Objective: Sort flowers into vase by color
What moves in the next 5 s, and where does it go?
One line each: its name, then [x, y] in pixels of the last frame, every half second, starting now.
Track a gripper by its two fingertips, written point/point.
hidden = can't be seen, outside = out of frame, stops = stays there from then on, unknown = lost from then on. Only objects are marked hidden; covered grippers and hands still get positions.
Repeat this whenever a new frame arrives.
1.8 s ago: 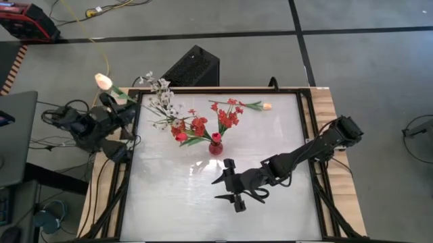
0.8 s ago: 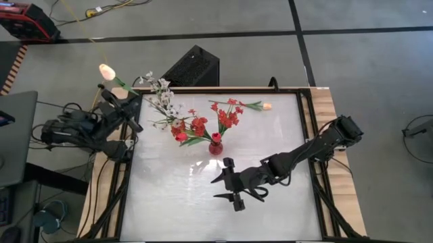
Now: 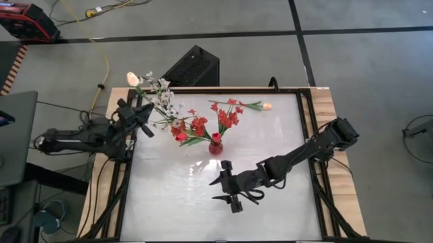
peach tulip: [147, 99] [148, 101] [151, 104] [155, 105] [160, 105] [171, 111] [174, 113] stops
robot's left gripper: [154, 104]/[154, 104] [159, 109]/[159, 109] [159, 108]/[159, 108] [162, 110]/[162, 110] [165, 110]/[165, 110] [175, 117]/[175, 117] [178, 121]/[178, 121] [175, 120]/[178, 123] [172, 126]/[175, 130] [166, 145]/[169, 149] [166, 152]/[167, 157]
robot's right gripper: [213, 198]/[210, 185] [213, 198]/[210, 185] [212, 196]/[210, 183] [215, 196]/[212, 182] [228, 178]/[227, 164] [242, 162]/[243, 149] [244, 162]/[244, 149] [245, 162]/[245, 149] [248, 155]/[249, 143] [249, 134]/[252, 124] [248, 122]/[250, 113]

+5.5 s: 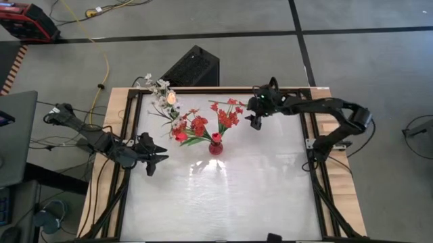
peach tulip: [247, 105] [247, 105] [247, 105] [253, 95] [259, 85] [254, 120] [244, 172] [229, 190] [217, 187] stops
robot's left gripper: [167, 151]/[169, 156] [167, 149]/[169, 154] [167, 150]/[169, 156] [167, 154]/[168, 160] [169, 164]/[168, 171] [173, 168]/[171, 174] [186, 183]/[185, 188] [197, 191]/[198, 194] [205, 202]/[205, 205] [207, 202]/[207, 205] [208, 201]/[208, 201]
robot's right gripper: [245, 118]/[247, 110] [241, 108]/[243, 101] [244, 109]/[245, 106] [250, 104]/[250, 104] [254, 81]/[254, 81] [244, 122]/[244, 121] [242, 174]/[242, 174] [226, 193]/[226, 193] [214, 189]/[214, 189] stops

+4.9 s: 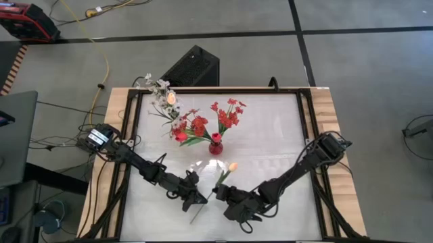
peach tulip: [217, 186] [217, 182] [192, 179] [169, 150] [147, 122] [137, 106] [144, 105] [148, 105] [150, 104] [150, 108] [148, 107]
white blossom sprig: [162, 102] [162, 102] [162, 102] [162, 102] [162, 102] [162, 102] [162, 102] [162, 102] [162, 102] [175, 97] [175, 96]
robot's left gripper: [208, 201]/[208, 201] [209, 199]/[209, 199] [194, 196]/[194, 196] [176, 155]/[176, 155] [158, 128]/[158, 128] [151, 109]/[151, 109] [156, 109]/[156, 109] [160, 109]/[160, 109] [162, 111]/[162, 111] stops
robot's right gripper: [214, 191]/[213, 190] [223, 200]/[220, 196] [239, 205]/[236, 196] [236, 205]/[235, 199] [236, 194]/[235, 189] [232, 187]/[231, 183] [231, 185]/[230, 180] [230, 181]/[229, 177] [228, 179]/[227, 174] stops

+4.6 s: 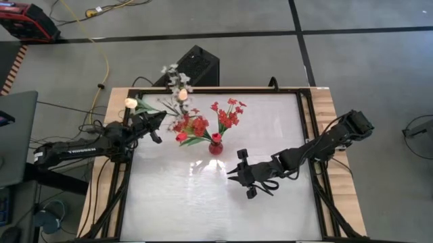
peach tulip: [150, 109] [147, 107] [153, 107] [155, 108] [159, 108] [160, 108] [164, 108] [168, 109] [172, 111] [174, 112] [173, 122]
white blossom sprig: [178, 95] [174, 97] [174, 97] [174, 97] [174, 97] [174, 96] [174, 95] [169, 97] stops
robot's left gripper: [166, 112]/[166, 112] [165, 111]/[165, 111] [169, 113]/[169, 113] [170, 113]/[170, 113] [173, 113]/[173, 113] [172, 112]/[172, 112] [172, 113]/[172, 113] [175, 114]/[175, 114] [177, 117]/[177, 117] [179, 120]/[179, 120] [177, 119]/[178, 121]
robot's right gripper: [228, 177]/[227, 173] [229, 178]/[228, 173] [229, 178]/[228, 173] [229, 178]/[228, 174] [229, 179]/[228, 175] [229, 180]/[229, 176] [231, 179]/[230, 175] [235, 171]/[235, 167] [239, 166]/[238, 161] stops

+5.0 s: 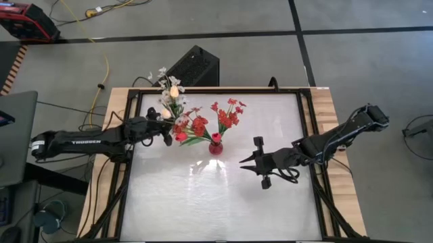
robot's left gripper: [177, 119]/[178, 121] [172, 123]/[174, 127] [169, 140]/[170, 144] [169, 156]/[168, 160] [171, 161]/[169, 166] [170, 157]/[169, 162] [164, 145]/[163, 151] [165, 146]/[164, 152] [167, 151]/[166, 155] stops
robot's right gripper: [240, 167]/[240, 162] [240, 167]/[240, 162] [246, 163]/[246, 158] [254, 163]/[253, 158] [250, 166]/[250, 166] [245, 147]/[245, 147] [258, 136]/[258, 135] [264, 137]/[264, 137] [267, 138]/[267, 138] [267, 140]/[267, 139] [267, 142]/[267, 141]

